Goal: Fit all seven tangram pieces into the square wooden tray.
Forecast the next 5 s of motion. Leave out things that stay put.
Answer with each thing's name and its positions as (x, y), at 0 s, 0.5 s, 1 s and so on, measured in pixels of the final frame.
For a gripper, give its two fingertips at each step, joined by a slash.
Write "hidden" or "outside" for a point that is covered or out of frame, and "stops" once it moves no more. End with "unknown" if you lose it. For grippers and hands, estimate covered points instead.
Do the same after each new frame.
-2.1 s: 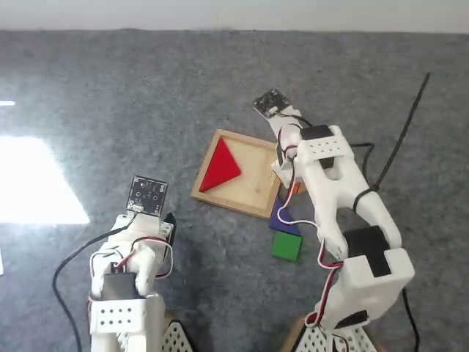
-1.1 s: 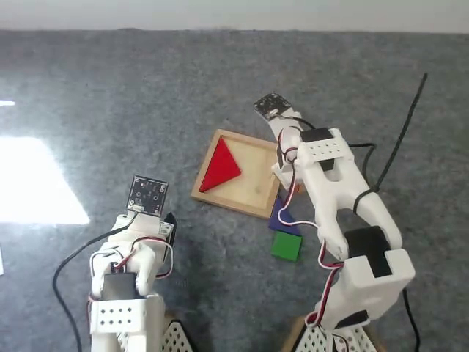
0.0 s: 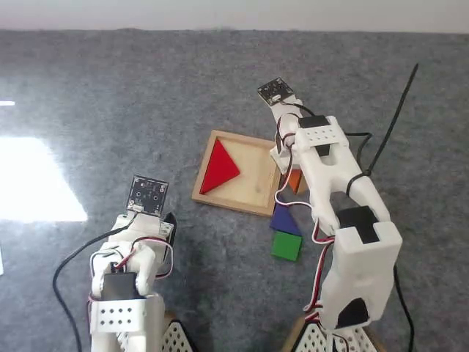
yellow triangle: hidden hidden (324, 160) (295, 151) (249, 149) (242, 155) (238, 161) (245, 158) (246, 156) stops
orange parallelogram: (295, 175) (303, 174) (304, 170) stops
small brown triangle: (305, 184) (314, 187) stops
right gripper: (291, 170)/(311, 158) (307, 165)/(326, 155) (313, 156)/(331, 147) (286, 151)/(301, 139) (245, 157)/(253, 140) (240, 164)/(244, 146) (239, 172)/(241, 154) (243, 168)/(246, 150) (245, 166)/(248, 148) (244, 165)/(248, 145) (244, 155)/(252, 135)

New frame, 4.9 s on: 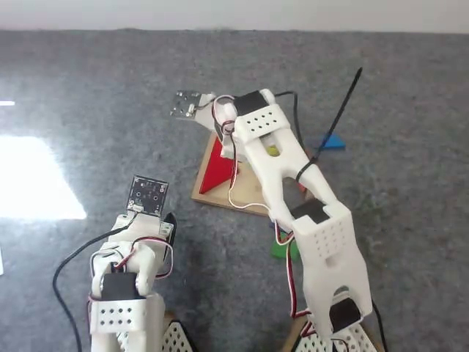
orange parallelogram: (305, 169) (305, 169) (304, 171) (304, 173) (306, 174) (310, 175) (310, 175) hidden (311, 173) (313, 172) (315, 170)
small brown triangle: (314, 188) (314, 188) (314, 188) (314, 188) (316, 189) (319, 191) (319, 191) hidden hidden hidden (327, 197)
right gripper: (241, 157)/(247, 136) (258, 147)/(270, 131) (277, 160)/(294, 153) (291, 170)/(312, 170) (295, 167)/(317, 171) (302, 165)/(324, 169) (303, 164)/(325, 164) (294, 169)/(316, 171) (298, 170)/(320, 174) (303, 167)/(325, 171) (307, 163)/(329, 167)

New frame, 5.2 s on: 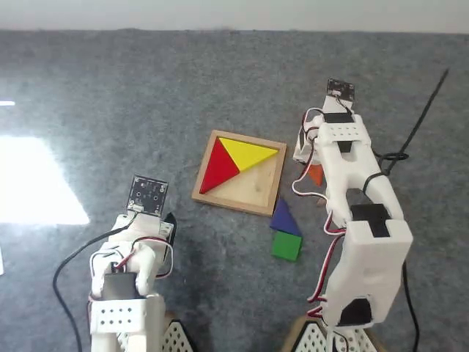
orange parallelogram: (316, 169) (320, 166) (320, 166) (319, 167) (318, 169) hidden (332, 173) (336, 173) (340, 172) (339, 172) (332, 167)
right gripper: (309, 161)/(331, 165) (305, 158)/(327, 161) (302, 155)/(324, 157) (304, 155)/(326, 157) (308, 160)/(330, 162) (293, 158)/(315, 158) (305, 163)/(328, 164) (323, 162)/(344, 165) (332, 163)/(353, 166) (330, 165)/(350, 168) (323, 163)/(341, 166)

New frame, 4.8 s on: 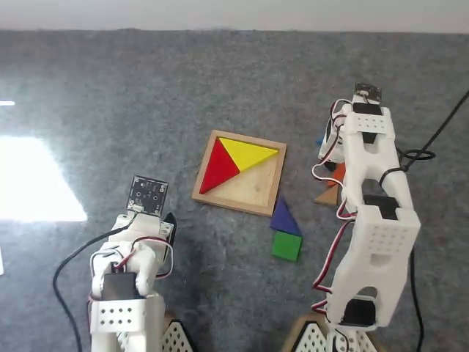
orange parallelogram: (338, 172) (323, 161) (258, 169) (258, 175) (261, 175) (264, 175) (267, 175) (267, 169) stops
right gripper: (329, 167)/(347, 171) (313, 158)/(333, 159) (248, 164)/(267, 164) (248, 172)/(267, 174) (252, 172)/(271, 174) (256, 172)/(274, 173) (259, 172)/(278, 173) (268, 153)/(285, 154) (273, 142)/(290, 141) (289, 127)/(307, 126) (312, 165)/(330, 164)

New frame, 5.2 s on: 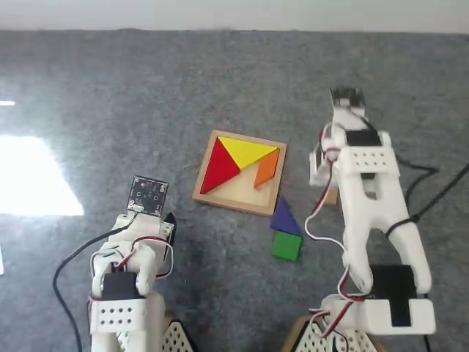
small brown triangle: (329, 197) hidden (329, 197) hidden hidden (326, 179) (325, 177) (322, 180) (304, 193) (296, 199) (297, 202)
right gripper: (321, 180)/(339, 179) (325, 198)/(342, 202) (324, 191)/(340, 204) (322, 183)/(338, 195) (322, 174)/(337, 187) (322, 168)/(336, 181) (321, 167)/(335, 181) (321, 170)/(334, 182) (307, 182)/(323, 187) (296, 189)/(314, 189) (289, 194)/(307, 195)

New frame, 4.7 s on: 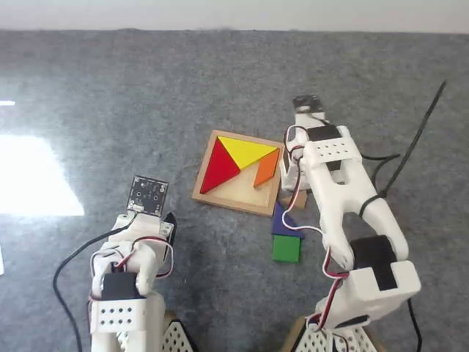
small brown triangle: (296, 199) (298, 204) (311, 212) hidden hidden (325, 186) (325, 188) (326, 190) hidden hidden hidden
right gripper: (293, 191)/(311, 189) (286, 197)/(304, 199) (311, 203)/(328, 205) (311, 218)/(328, 215) (311, 230)/(328, 224) (319, 194)/(335, 189) (318, 185)/(334, 179) (316, 189)/(331, 183) (301, 197)/(317, 190) (302, 193)/(318, 186) (313, 183)/(329, 177)

